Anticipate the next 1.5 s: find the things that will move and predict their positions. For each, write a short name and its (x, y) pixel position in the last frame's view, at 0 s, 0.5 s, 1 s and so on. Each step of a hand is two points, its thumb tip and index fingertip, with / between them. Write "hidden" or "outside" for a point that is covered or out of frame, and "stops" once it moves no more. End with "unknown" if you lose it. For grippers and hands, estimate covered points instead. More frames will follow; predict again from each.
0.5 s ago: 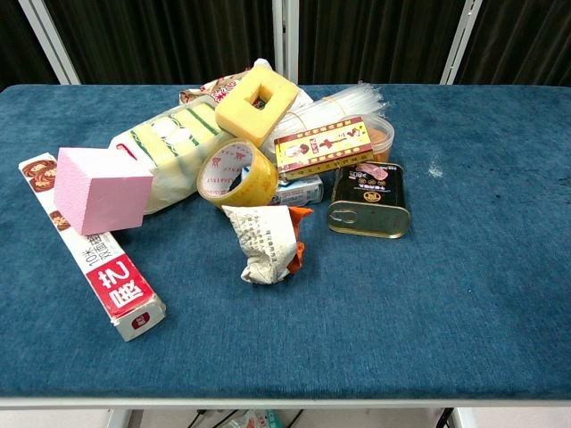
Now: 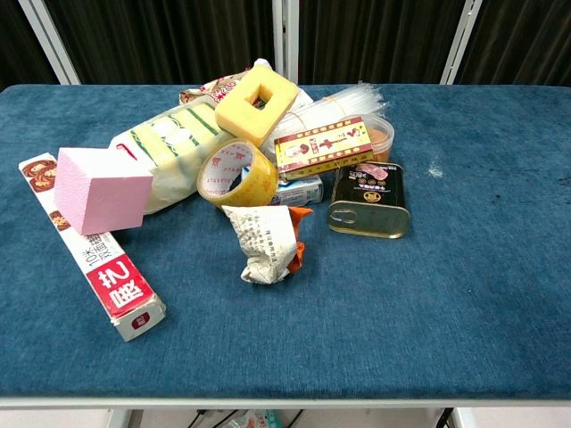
crumpled white and orange packet: (269, 242) (269, 242) (266, 241) (281, 141)
yellow tape roll: (237, 177) (237, 177) (224, 173) (233, 178)
right robot hand: outside (425, 260)/(344, 145) (279, 274)/(211, 192) (279, 176)/(248, 111)

